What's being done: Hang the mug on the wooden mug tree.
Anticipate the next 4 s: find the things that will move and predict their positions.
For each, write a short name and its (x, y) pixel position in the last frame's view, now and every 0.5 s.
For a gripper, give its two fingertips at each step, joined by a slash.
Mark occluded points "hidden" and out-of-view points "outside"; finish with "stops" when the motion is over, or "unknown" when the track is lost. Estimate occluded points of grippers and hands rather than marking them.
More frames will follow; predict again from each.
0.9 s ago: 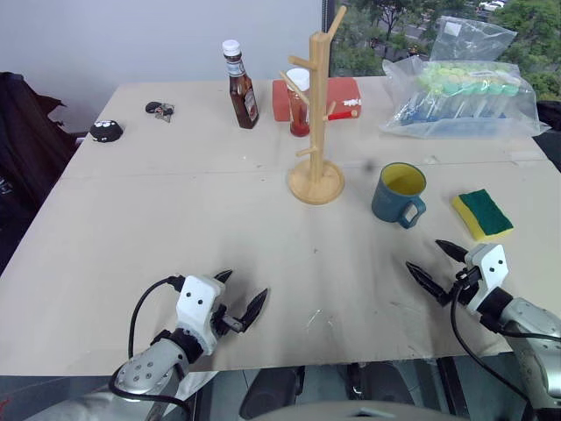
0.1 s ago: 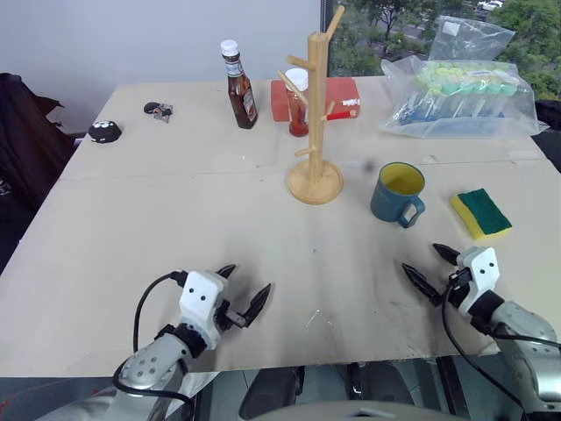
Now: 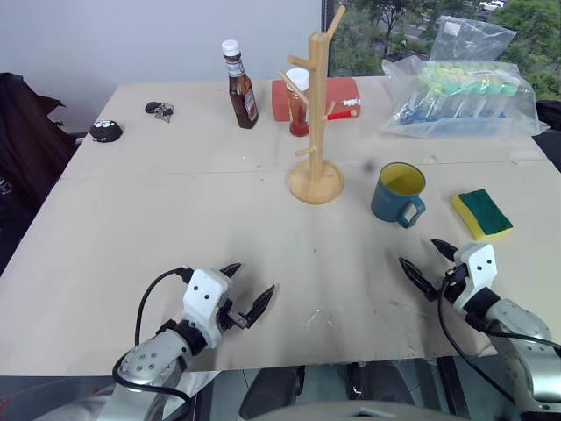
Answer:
blue mug with yellow interior: (398, 195) (393, 198) (389, 201) (379, 191) (362, 152) (347, 141) (331, 128) (341, 126) (330, 152)
left gripper: (241, 263)/(275, 284) (255, 246)/(286, 274) (269, 229)/(297, 264) (269, 201)/(300, 235) (250, 178)/(295, 202) (249, 173)/(297, 195) (245, 168)/(294, 190) (243, 159)/(292, 182) (247, 182)/(292, 202)
right gripper: (399, 257)/(430, 239) (400, 238)/(423, 225) (401, 219)/(415, 211) (398, 190)/(405, 185) (376, 130)/(381, 123) (358, 113)/(363, 106) (344, 99)/(348, 92) (334, 114)/(344, 109) (363, 117)/(385, 76)

